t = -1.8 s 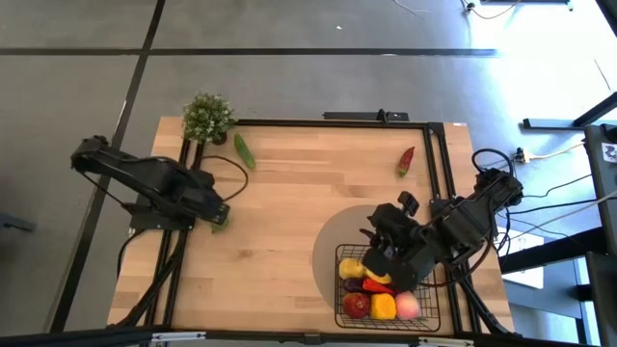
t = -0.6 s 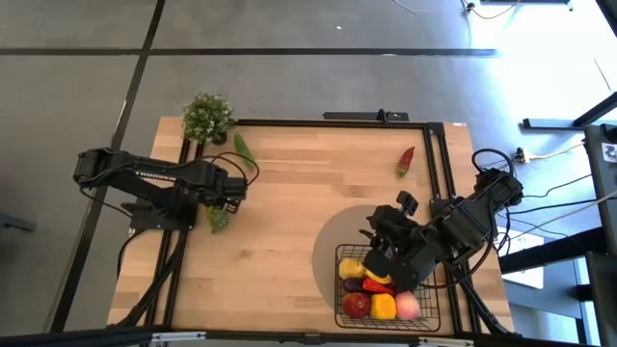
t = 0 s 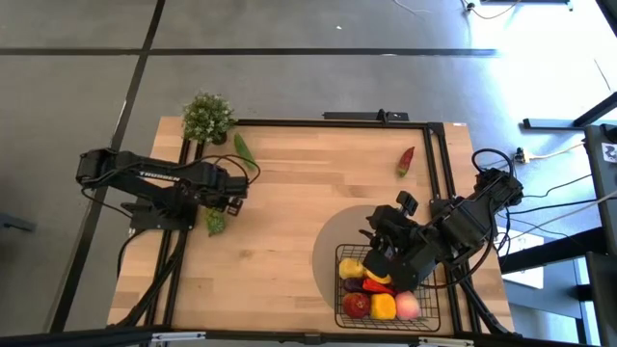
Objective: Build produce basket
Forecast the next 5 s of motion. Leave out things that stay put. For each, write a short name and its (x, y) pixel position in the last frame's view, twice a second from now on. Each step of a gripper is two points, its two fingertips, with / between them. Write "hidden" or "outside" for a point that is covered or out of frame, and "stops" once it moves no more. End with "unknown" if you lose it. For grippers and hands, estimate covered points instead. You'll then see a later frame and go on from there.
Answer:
green grape bunch: (215, 218) (217, 220) (250, 208) (271, 202) (272, 207) (273, 210) (273, 213) (272, 214) (270, 216) (275, 211) (290, 202)
robot's left gripper: (214, 205)/(220, 207) (222, 208)/(222, 208) (258, 203)/(258, 203) (275, 189)/(275, 189) (275, 203)/(275, 203) (275, 206)/(275, 206) (277, 205)/(277, 206) (277, 205)/(277, 205) (277, 206)/(277, 206) (278, 202)/(278, 206) (274, 199)/(274, 205)
robot's right gripper: (361, 231)/(367, 220) (362, 232)/(367, 222) (364, 242)/(369, 231) (323, 217)/(328, 206) (297, 203)/(298, 192) (289, 200)/(289, 190) (285, 203)/(285, 192) (286, 203)/(285, 194) (285, 201)/(285, 201) (285, 203)/(285, 202) (290, 200)/(290, 200)

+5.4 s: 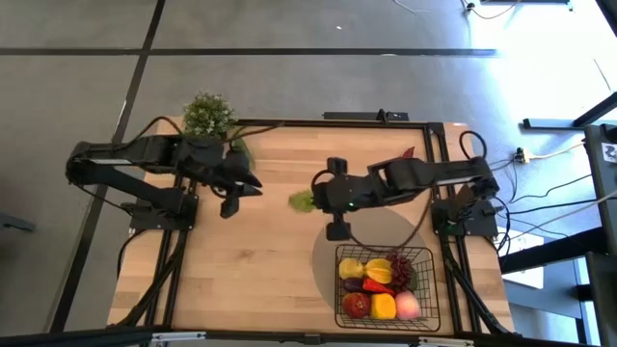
green grape bunch: (304, 200) (339, 227) (344, 241) (347, 255) (351, 270) (353, 274) (351, 268) (351, 268) (350, 271) (349, 276) (349, 277)
robot's left gripper: (262, 187)/(262, 193) (253, 183)/(253, 189) stops
robot's right gripper: (313, 202)/(313, 202) (347, 226)/(347, 226) (356, 240)/(356, 240) (348, 247)/(348, 247) (358, 266)/(358, 266) (360, 277)/(360, 277) (353, 252)/(353, 252) (357, 262)/(357, 262) (359, 285)/(359, 285) (358, 290)/(359, 289) (358, 296)/(362, 288)

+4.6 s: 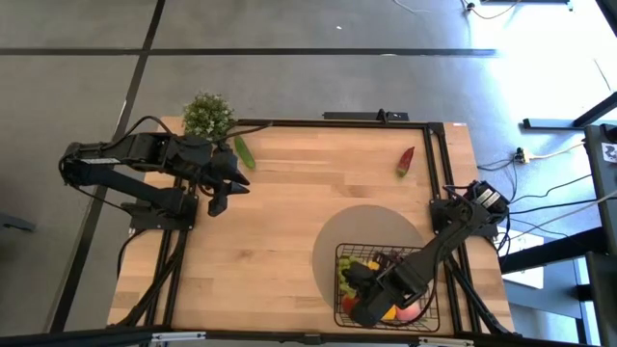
robot's left gripper: (250, 185)/(250, 191) (250, 185)/(250, 190) (243, 175)/(245, 179) (235, 166)/(240, 169) (241, 165)/(245, 169) (239, 160)/(244, 162) (249, 154)/(254, 154) (249, 150)/(255, 149) (251, 151)/(257, 149) (250, 159)/(263, 154) (248, 155)/(261, 150)
robot's right gripper: (359, 291)/(360, 289) (357, 299)/(360, 290) (359, 291)/(362, 283) (349, 236)/(354, 229) (343, 177)/(349, 170) (359, 130)/(365, 125) (360, 119)/(366, 116) (352, 111)/(358, 108) (349, 108)/(355, 105) (349, 108)/(355, 105) (340, 118)/(343, 114)

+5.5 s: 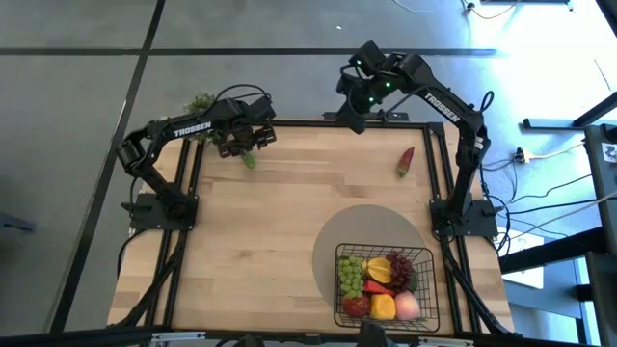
green cucumber: (244, 151) (244, 151) (244, 151) (244, 151) (244, 151) (244, 151) (244, 153) (244, 154) hidden hidden (279, 174)
robot's left gripper: (247, 153)/(260, 148) (247, 153)/(259, 148) (242, 161)/(254, 155) (243, 161)/(255, 156) (244, 160)/(255, 154) (245, 165)/(255, 159) (248, 167)/(254, 163) (249, 168)/(254, 165) (251, 175)/(257, 176) (253, 178)/(258, 181) (258, 181)/(261, 186)

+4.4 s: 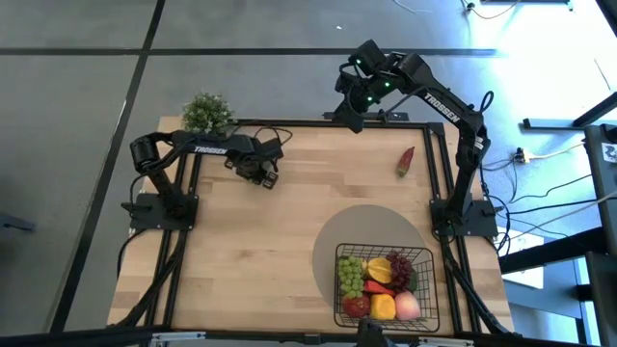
green cucumber: hidden (279, 174) (280, 175) (282, 176) (289, 172) (294, 167) (293, 167) (292, 167) (292, 166) (291, 167) (289, 171)
robot's left gripper: (252, 177)/(258, 180) (257, 180)/(261, 184) (261, 184)/(264, 189) (262, 183)/(265, 189) (271, 177)/(273, 184) (277, 172)/(279, 178) (276, 170)/(279, 177) (276, 170)/(279, 176) (276, 169)/(279, 175) (275, 170)/(278, 178) (268, 178)/(270, 186)
robot's right gripper: (333, 120)/(335, 115) (333, 120)/(335, 115) (328, 115)/(330, 110) (331, 154)/(330, 149) (324, 159)/(323, 152) (313, 163)/(311, 155) (312, 166)/(311, 159) (310, 168)/(309, 160) stops

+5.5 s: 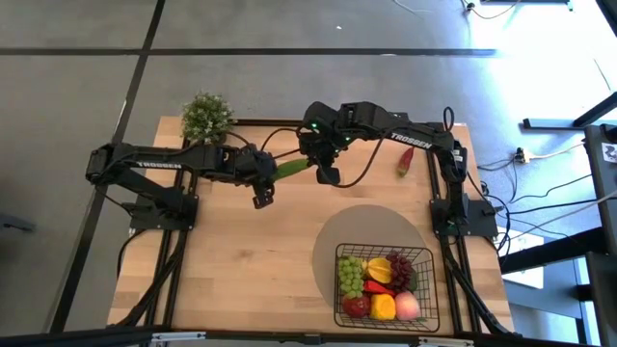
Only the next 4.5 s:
robot's left gripper: (266, 176)/(268, 183) (274, 173)/(276, 181) (275, 173)/(277, 180) (275, 173)/(277, 180) (273, 172)/(275, 179) (272, 168)/(273, 176) (271, 167)/(272, 175) (271, 167)/(273, 175) (271, 165)/(272, 173) (270, 162)/(271, 171)

